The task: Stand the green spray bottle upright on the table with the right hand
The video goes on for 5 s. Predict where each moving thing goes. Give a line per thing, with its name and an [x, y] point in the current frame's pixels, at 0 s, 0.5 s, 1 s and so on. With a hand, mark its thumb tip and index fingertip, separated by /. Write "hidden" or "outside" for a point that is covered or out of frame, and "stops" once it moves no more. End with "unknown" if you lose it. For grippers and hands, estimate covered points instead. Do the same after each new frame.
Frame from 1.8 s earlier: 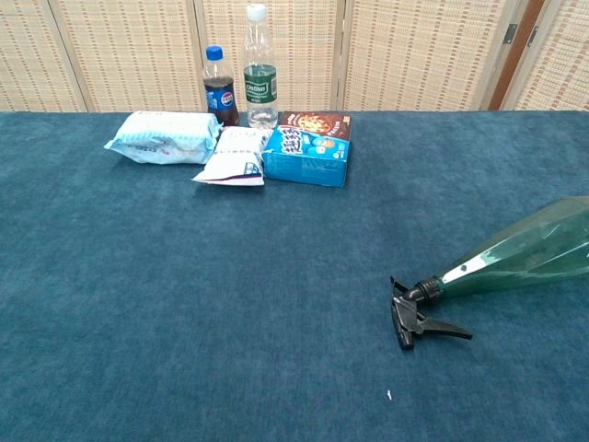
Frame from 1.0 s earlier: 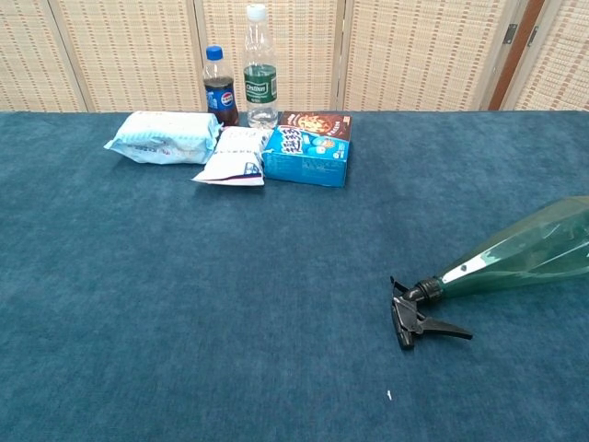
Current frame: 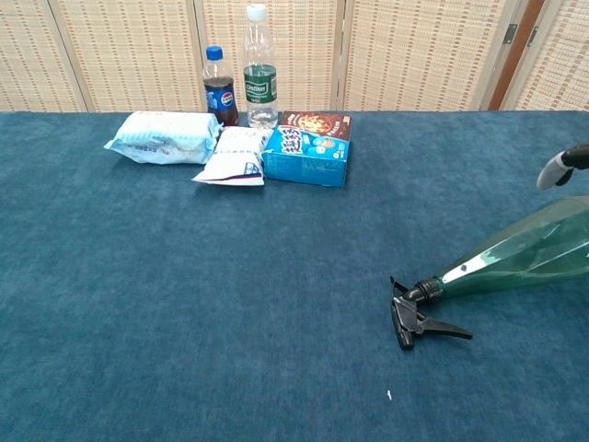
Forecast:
green spray bottle: [518, 261] [518, 261] [518, 261] [518, 261] [518, 261] [523, 266] [523, 271] [523, 274] [526, 258] [530, 232] [543, 191]
right robot hand: [587, 238]/[542, 184] [545, 259]/[491, 210] [508, 279]/[450, 234] [500, 295]/[444, 251] [488, 298]/[435, 258] [492, 303]/[441, 265] [487, 302]/[440, 268] [486, 300]/[447, 266] [489, 279]/[454, 241] [493, 249]/[460, 205] [511, 202]/[488, 145]

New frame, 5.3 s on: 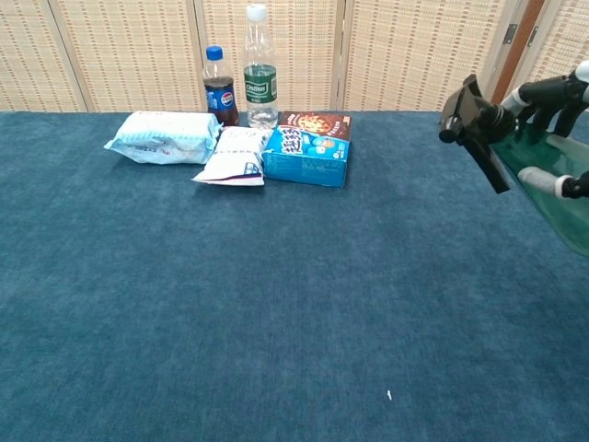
green spray bottle: [550, 167] [575, 152] [576, 172] [572, 191] [568, 211] [570, 222] stops
right robot hand: [522, 174]/[505, 109] [555, 134]/[528, 91] [583, 108]/[560, 63] outside outside outside outside outside outside outside outside

